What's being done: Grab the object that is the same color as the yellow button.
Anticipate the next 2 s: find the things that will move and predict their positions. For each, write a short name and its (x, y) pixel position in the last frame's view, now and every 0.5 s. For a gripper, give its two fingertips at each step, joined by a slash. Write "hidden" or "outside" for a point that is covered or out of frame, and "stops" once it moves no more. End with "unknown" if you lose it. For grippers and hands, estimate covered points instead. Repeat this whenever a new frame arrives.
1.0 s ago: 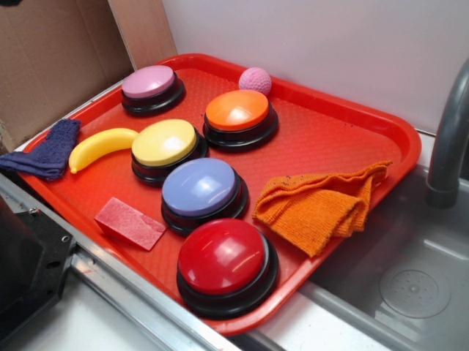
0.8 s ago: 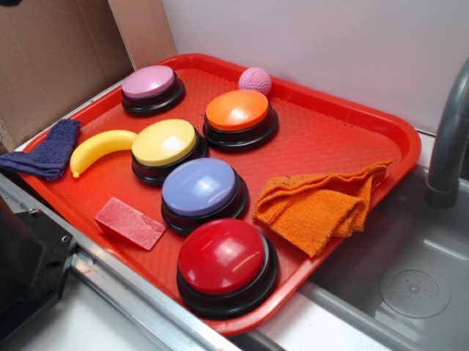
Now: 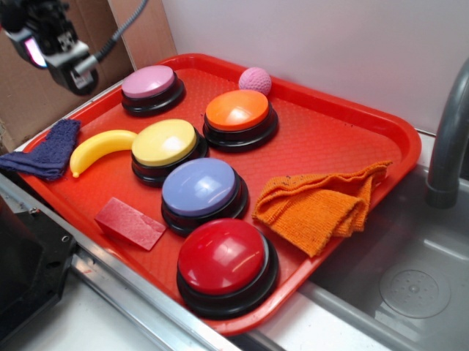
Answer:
robot's right gripper: (53, 63)/(89, 83) (94, 105)/(119, 132) (98, 123)/(118, 152) (99, 138)/(117, 165) (97, 140)/(111, 157)

